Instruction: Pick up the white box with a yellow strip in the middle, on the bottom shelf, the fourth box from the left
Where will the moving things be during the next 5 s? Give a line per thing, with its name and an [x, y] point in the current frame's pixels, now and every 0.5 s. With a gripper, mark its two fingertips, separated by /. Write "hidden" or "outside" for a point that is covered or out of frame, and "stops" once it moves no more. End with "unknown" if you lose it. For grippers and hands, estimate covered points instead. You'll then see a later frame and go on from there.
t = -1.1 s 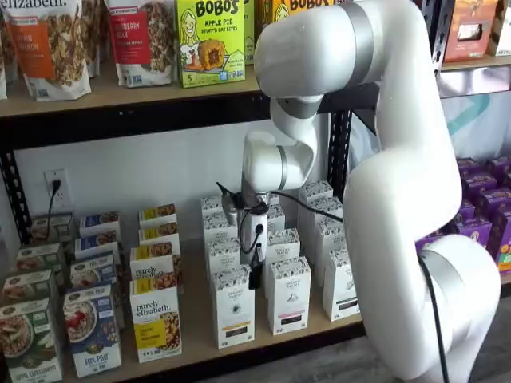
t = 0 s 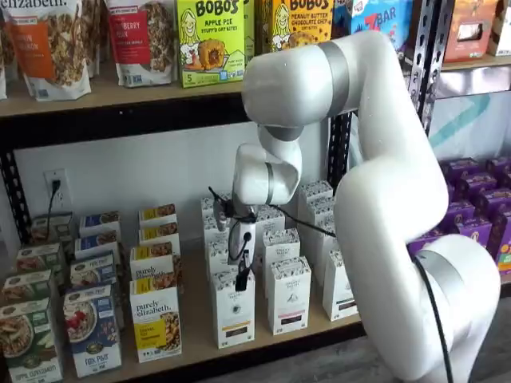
gripper: [241, 287]/[233, 264] [238, 287]/[231, 263] [240, 286]/[233, 263] [242, 285]/[235, 264] [240, 290]/[233, 269] [238, 297]/[232, 275] [237, 297]/[231, 278] stops

